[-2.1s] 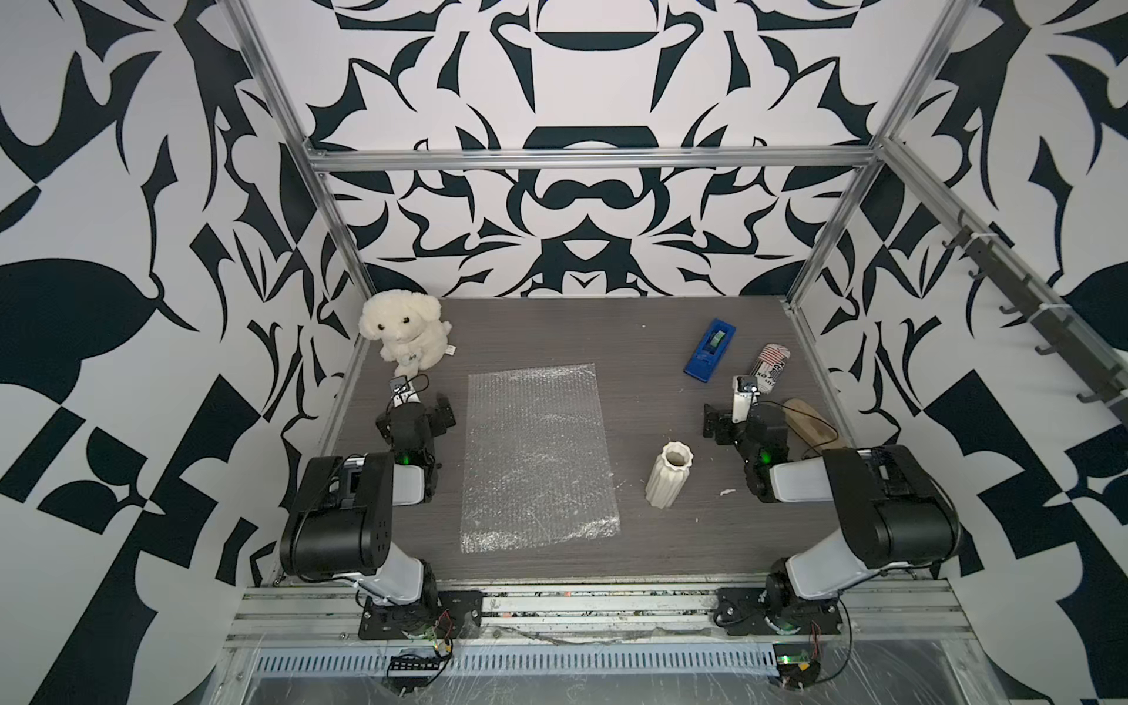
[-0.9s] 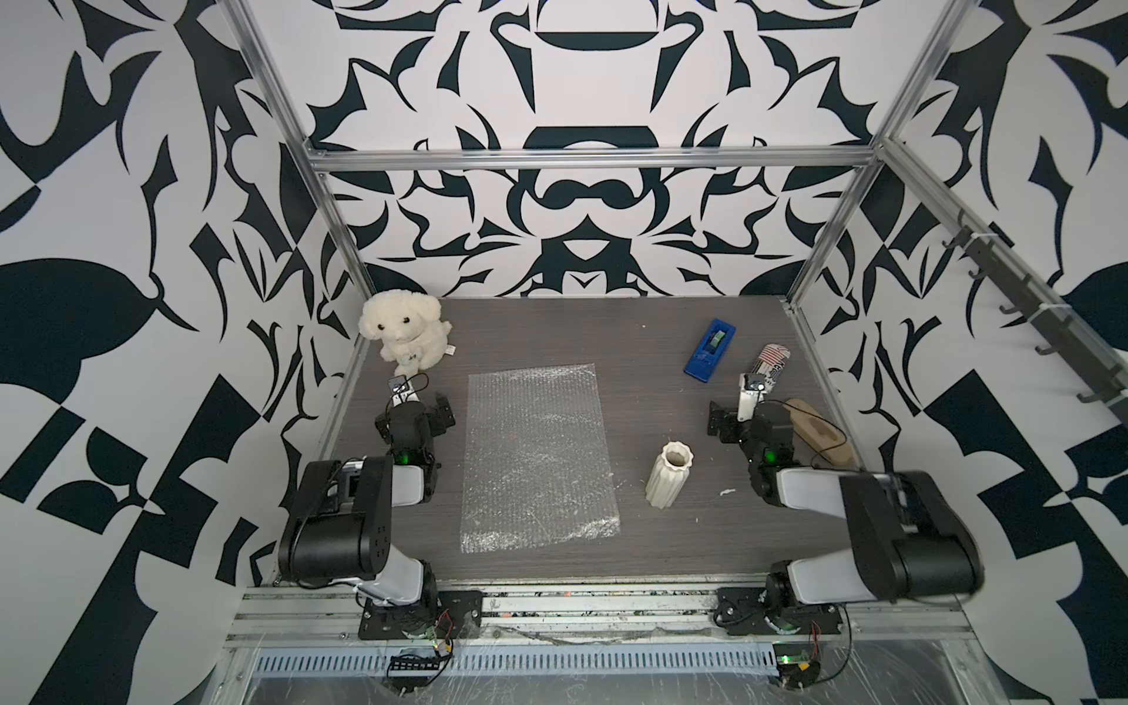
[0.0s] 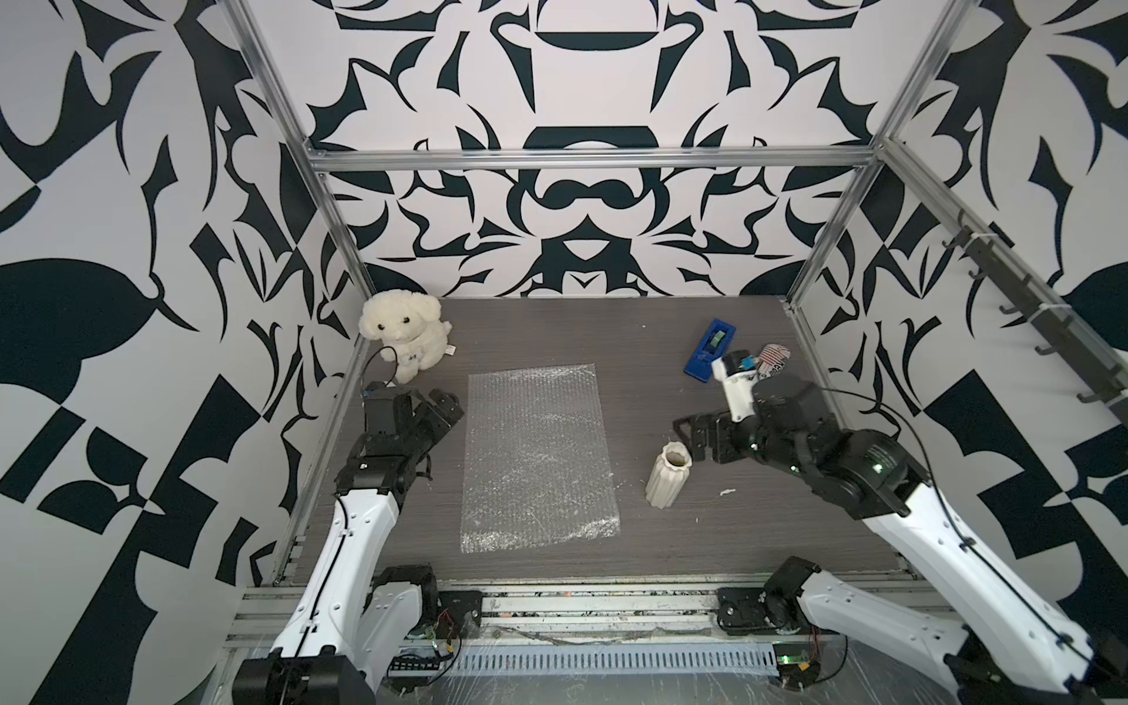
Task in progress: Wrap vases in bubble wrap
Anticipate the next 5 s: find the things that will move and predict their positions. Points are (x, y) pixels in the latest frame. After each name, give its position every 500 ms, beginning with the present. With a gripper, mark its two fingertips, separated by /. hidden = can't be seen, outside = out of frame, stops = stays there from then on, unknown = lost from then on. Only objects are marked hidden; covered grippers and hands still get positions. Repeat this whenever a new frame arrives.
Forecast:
white ribbed vase: (668, 476) (668, 476) (668, 476) (668, 475) (670, 470) (652, 462) (611, 462) (570, 462) (575, 456) (582, 434) (586, 416)
bubble wrap sheet: (538, 458) (538, 458) (538, 458) (538, 458) (546, 455) (567, 446) (577, 441) (586, 437) stops
robot's left gripper: (423, 431)/(455, 398) (434, 480)/(469, 447) (439, 487)/(472, 452) (449, 489)/(482, 457) (470, 480)/(505, 452) (514, 460)/(548, 436) (500, 473)/(534, 445) (496, 473)/(528, 442) (505, 477)/(535, 448) (522, 482)/(556, 457) (506, 461)/(533, 438)
robot's right gripper: (677, 422)/(724, 413) (663, 458)/(713, 444) (652, 469)/(699, 459) (651, 472)/(689, 467) (660, 463)/(691, 460) (647, 456)/(674, 459) (586, 455)/(605, 463) (574, 447)/(590, 458) (582, 445)/(601, 460) (593, 450)/(615, 466) (596, 364)/(619, 360)

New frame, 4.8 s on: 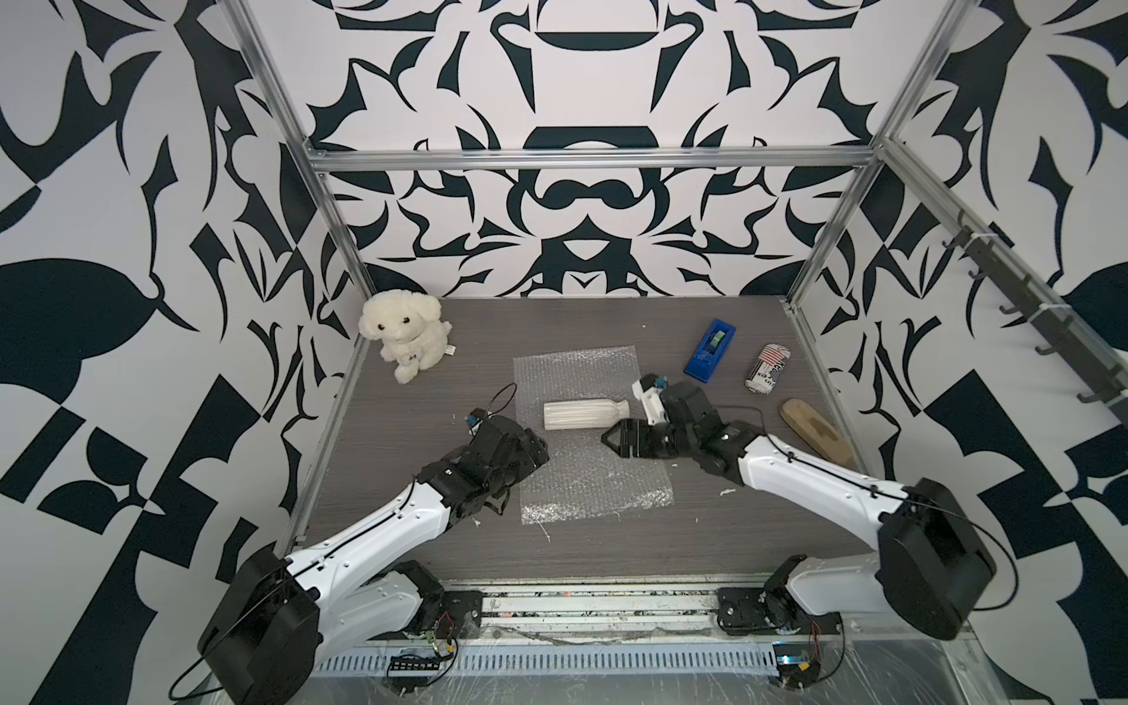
white ribbed vase: (585, 414) (587, 419) (586, 452) (585, 474) stops
robot's right gripper: (604, 436)/(631, 438) (588, 397)/(604, 392) (581, 424)/(604, 412) (576, 498)/(596, 455) (583, 489)/(590, 451) (588, 490)/(589, 461) (587, 492)/(587, 462) (587, 497)/(587, 456) (596, 512)/(592, 462) (598, 513)/(595, 465) (594, 502)/(596, 454)

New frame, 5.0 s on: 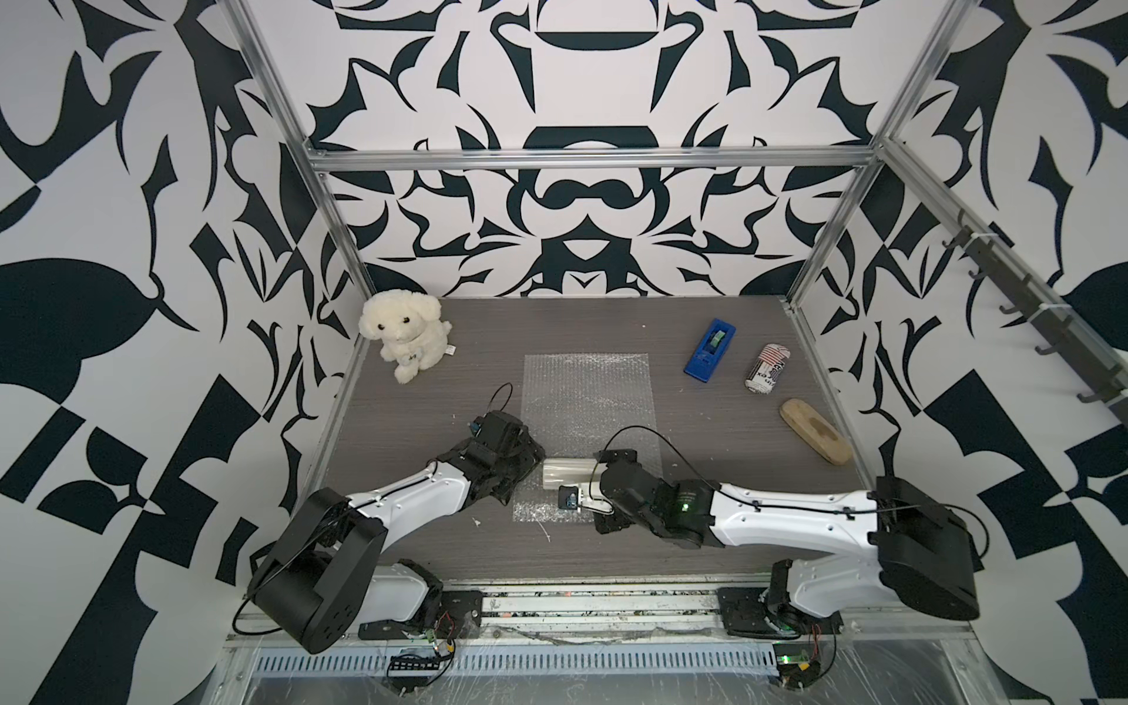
white ribbed vase: (589, 474) (589, 474) (589, 473) (589, 472) (589, 472) (589, 472) (589, 471) (587, 464) (587, 456) (586, 450) (585, 446)
bubble wrap sheet: (589, 439) (589, 439) (589, 439) (589, 439) (589, 439) (589, 437) (589, 428) (587, 419) (587, 416) stops
robot's left gripper: (519, 476)/(543, 451) (517, 477)/(543, 452) (513, 473)/(540, 450) (506, 443)/(543, 427) (486, 421)/(533, 427) (498, 427)/(532, 453) (525, 442)/(546, 478) (539, 450)/(552, 490) (553, 454)/(559, 494) (563, 448)/(562, 485) (563, 432)/(564, 468)
robot's right gripper: (594, 502)/(596, 455) (612, 529)/(609, 506) (610, 522)/(607, 504) (607, 510)/(607, 509) (608, 499)/(608, 499) (607, 490)/(607, 489) (606, 477)/(606, 476) (605, 461)/(605, 461) (602, 443)/(602, 442) (599, 435)/(599, 435) (597, 428)/(597, 427)

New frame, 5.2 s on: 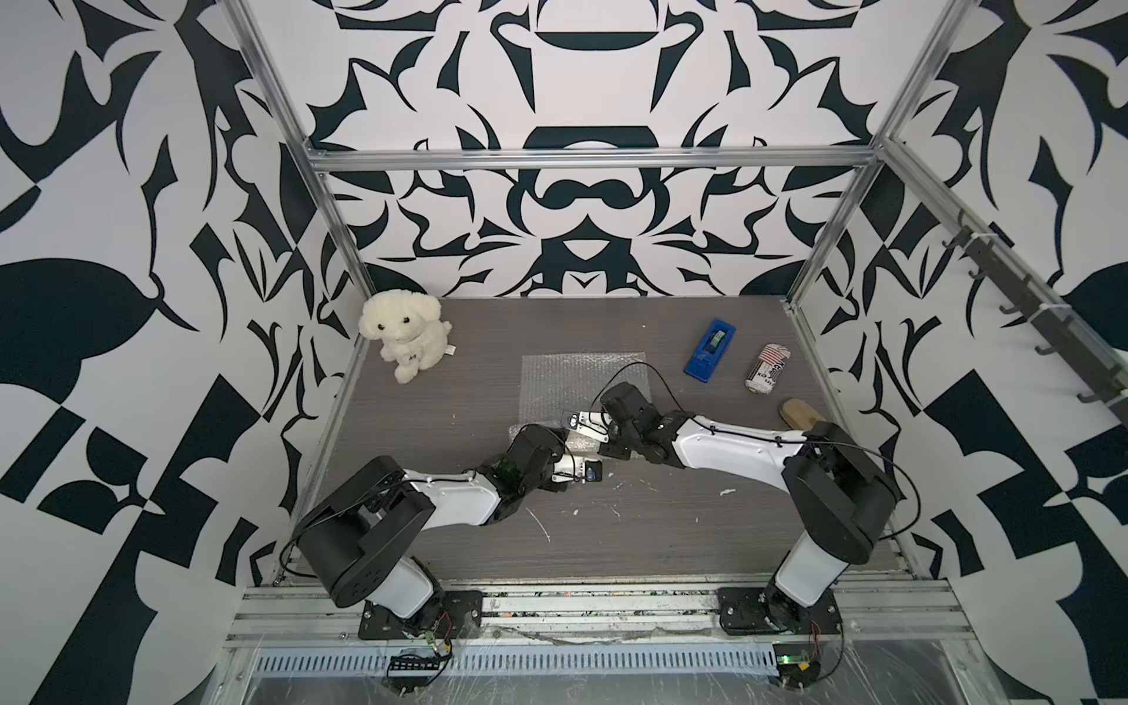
white ribbed vase: (585, 444) (589, 437) (592, 430) (589, 427) (589, 427) (588, 424) (587, 423) (585, 419) (589, 407) stops
robot's left gripper: (568, 430)/(568, 464) (572, 430)/(571, 461) (569, 421)/(571, 448) (569, 420)/(572, 443) (570, 421)/(573, 443) (569, 421)/(573, 442) (558, 410)/(569, 439) (511, 325)/(539, 361) (547, 395)/(556, 438) (560, 394)/(563, 436) (567, 393)/(570, 429)
robot's right gripper: (596, 428)/(596, 427) (599, 428)/(602, 416) (622, 399)/(633, 372) (620, 465)/(616, 430) (604, 455)/(599, 422) (594, 441)/(590, 412) (595, 436)/(590, 411) (593, 431)/(588, 407) stops

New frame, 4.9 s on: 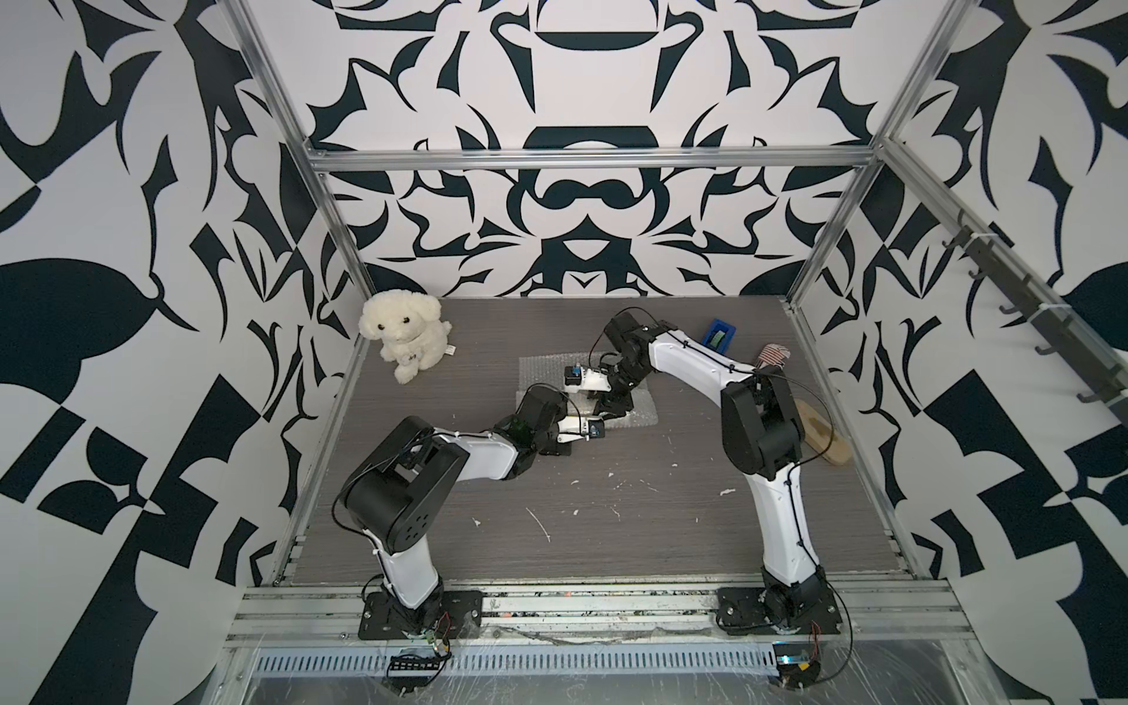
white ribbed vase: (590, 411) (593, 417) (596, 421) (598, 426) (595, 436) (594, 439) (593, 443) (591, 446) (584, 447) stops
bubble wrap sheet: (587, 393) (590, 399) (593, 403) (593, 412) (590, 424) (589, 426) (589, 428) (589, 431) (591, 435) (592, 442) (590, 446)
robot's left gripper: (565, 394)/(568, 432) (572, 406)/(571, 433) (572, 412)/(573, 436) (573, 431)/(576, 450) (572, 443)/(575, 459) (572, 444)/(575, 460) (565, 428)/(574, 456) (516, 345)/(544, 373) (434, 350)/(481, 335) (513, 449)/(535, 421) (538, 457)/(555, 431)
robot's right gripper: (593, 424)/(590, 404) (600, 426)/(598, 394) (625, 380)/(643, 341) (617, 455)/(616, 410) (610, 465)/(602, 423) (606, 459)/(597, 423) (603, 454)/(597, 426) (603, 461)/(600, 433) (588, 464)/(595, 440) (573, 469)/(587, 450) (566, 471)/(582, 455)

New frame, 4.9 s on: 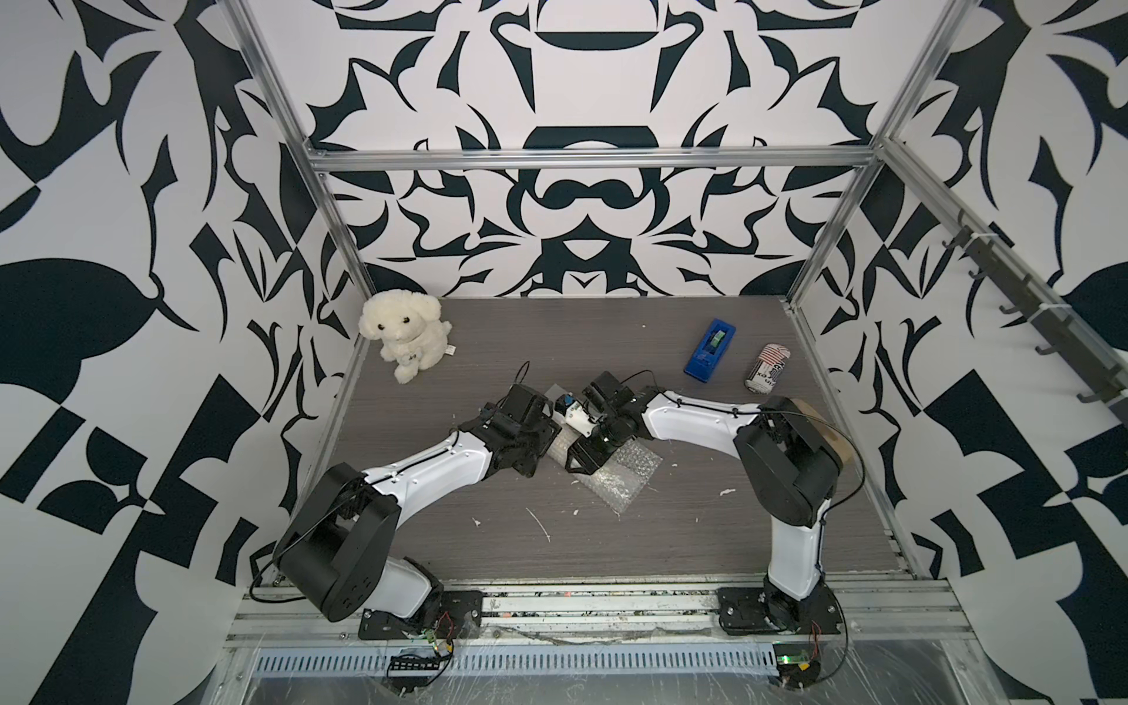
robot's left gripper: (537, 456)/(555, 428) (545, 453)/(560, 430) (550, 447)/(565, 428) (557, 438)/(576, 423) (561, 434)/(581, 422) (560, 434)/(580, 422) (560, 435)/(582, 420) (559, 438)/(584, 421) (554, 450)/(587, 425) stops
robot's right gripper: (567, 470)/(583, 454) (564, 471)/(580, 456) (565, 472)/(592, 451) (633, 430)/(648, 427) (616, 440)/(621, 438) (605, 433)/(607, 433) (595, 434)/(595, 434) (592, 437)/(592, 437) (587, 441)/(588, 441) stops

